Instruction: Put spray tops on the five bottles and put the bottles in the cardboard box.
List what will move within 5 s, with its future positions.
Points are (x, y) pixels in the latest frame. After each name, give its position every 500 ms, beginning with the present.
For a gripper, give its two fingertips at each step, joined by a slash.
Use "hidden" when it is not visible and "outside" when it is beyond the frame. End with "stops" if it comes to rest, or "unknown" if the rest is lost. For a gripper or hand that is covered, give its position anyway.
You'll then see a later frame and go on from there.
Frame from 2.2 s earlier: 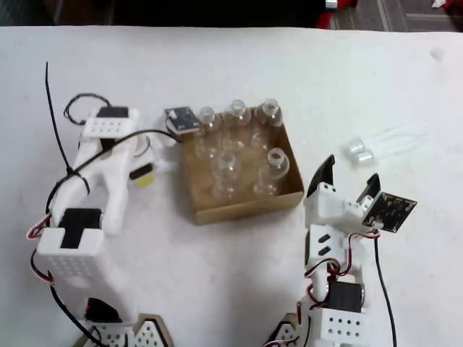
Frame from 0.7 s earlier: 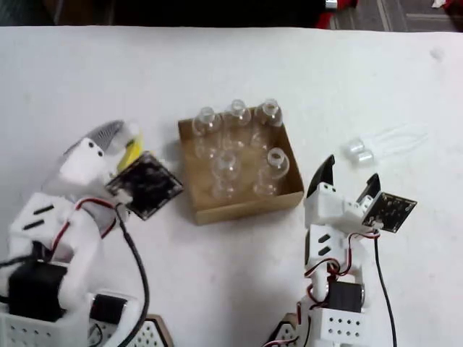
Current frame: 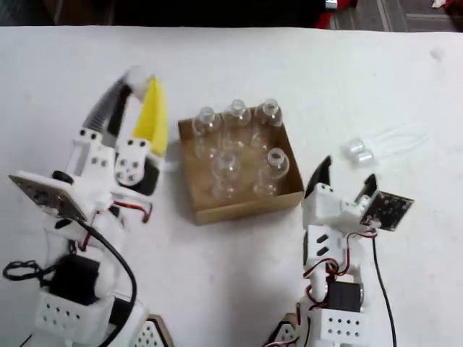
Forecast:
white spray top with tube: (136, 85) (171, 45) (176, 41) (180, 38) (177, 33) (174, 33) (179, 45) (183, 61) (193, 71) (213, 93) (209, 95)
left gripper: (129, 72)/(154, 75) (163, 38)/(188, 36) (169, 36)/(193, 32) (173, 32)/(196, 28) (169, 27)/(192, 22) (167, 26)/(190, 23) (173, 37)/(194, 34) (177, 53)/(197, 50) (187, 62)/(206, 61) (209, 79)/(228, 83) (204, 82)/(222, 86)

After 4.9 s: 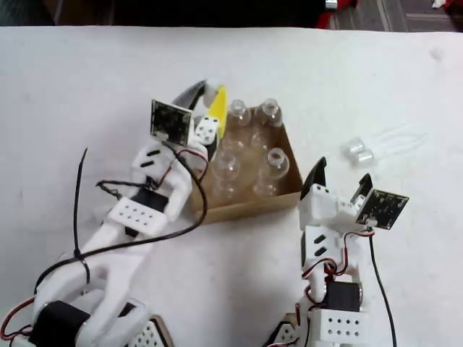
white spray top with tube: (211, 94) (203, 99) (199, 104) (200, 108) (202, 112) (203, 116) (203, 116) (203, 116) (203, 118) stops
left gripper: (206, 80)/(224, 85) (197, 87)/(215, 91) (193, 93)/(211, 96) (194, 95)/(214, 98) (183, 94)/(204, 96) (144, 78)/(167, 77) (147, 77)/(172, 76) (186, 88)/(203, 91) (198, 94)/(212, 98) (177, 103)/(190, 108) (117, 117)/(130, 127)

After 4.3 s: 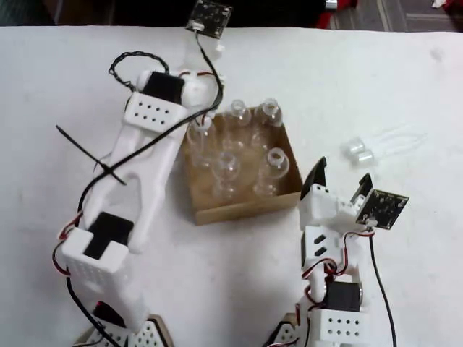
left gripper: (200, 98)/(213, 101) (141, 111)/(154, 119) (82, 125)/(95, 137) (77, 136)/(90, 152) (110, 146)/(122, 164) (139, 153)/(152, 173) (153, 154)/(169, 174) (160, 158)/(174, 177) (161, 159)/(170, 174) (157, 152)/(165, 164) (149, 145)/(157, 157)

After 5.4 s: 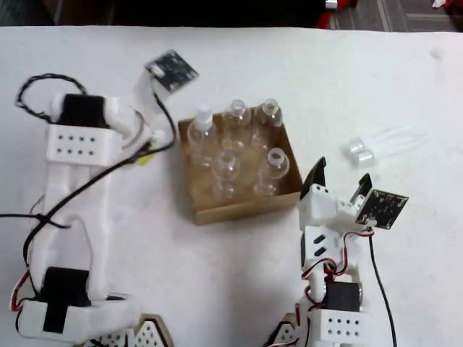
left gripper: (142, 147)/(150, 159) (182, 187)/(190, 201) (209, 197)/(214, 212) (225, 210)/(228, 225) (189, 209)/(194, 223) (123, 197)/(132, 210) (98, 175)/(110, 188) (102, 171)/(117, 186) (99, 159)/(115, 176) (105, 157)/(121, 176) (112, 163)/(124, 178)
right gripper: (324, 157)/(369, 173) (283, 158)/(303, 157) (265, 167)/(276, 166) (257, 176)/(263, 175) (269, 175)/(275, 174) (292, 168)/(297, 168) (295, 159)/(300, 159) (296, 155)/(301, 155) stops

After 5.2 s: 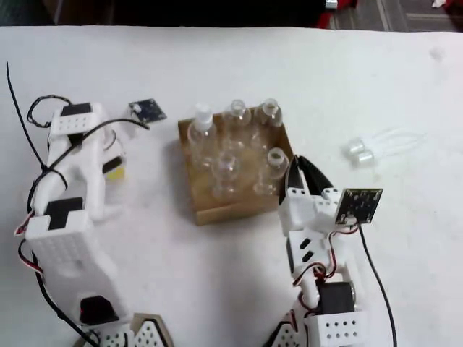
white spray top with tube: hidden hidden hidden hidden (235, 38) (230, 25) (232, 22) (238, 51) (243, 80) (252, 84) (249, 89)
left gripper: (113, 165)/(122, 178) (141, 146)/(153, 157) (170, 127)/(183, 137) (204, 75)/(222, 81) (226, 28)/(249, 29) (222, 17)/(243, 17) (224, 12)/(245, 13) (232, 40)/(250, 43) (239, 68)/(255, 72) (247, 73)/(263, 78) (245, 77)/(260, 82)

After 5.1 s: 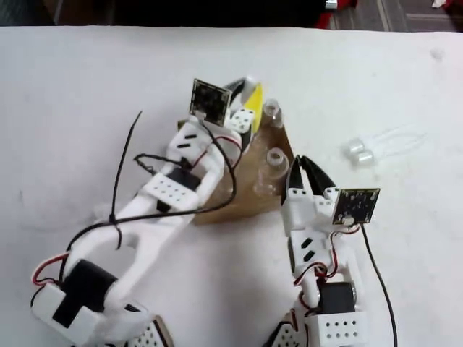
white spray top with tube: hidden hidden (173, 102) (176, 108) (178, 111) (178, 111) (178, 111) hidden hidden hidden hidden
white spray top with tube: (248, 90) (239, 97) (234, 103) (234, 107) (234, 110) (234, 111) (234, 111) (234, 111) (235, 110) (237, 108) (240, 106)
clear plastic bottle: hidden hidden hidden hidden (201, 150) (201, 150) (201, 150) (201, 150) (202, 151) (207, 153) (212, 155)
clear plastic bottle: (226, 177) (226, 178) (229, 180) (232, 183) (232, 183) (232, 183) (232, 183) (232, 183) (234, 184) (238, 185) (245, 184)
left gripper: (245, 78)/(260, 83) (236, 86)/(251, 91) (231, 91)/(248, 96) (227, 86)/(247, 91) (179, 74)/(201, 77) (137, 83)/(162, 92) (144, 99)/(170, 112) (163, 98)/(188, 112) (166, 93)/(190, 106) (173, 93)/(196, 106) (178, 97)/(198, 109)

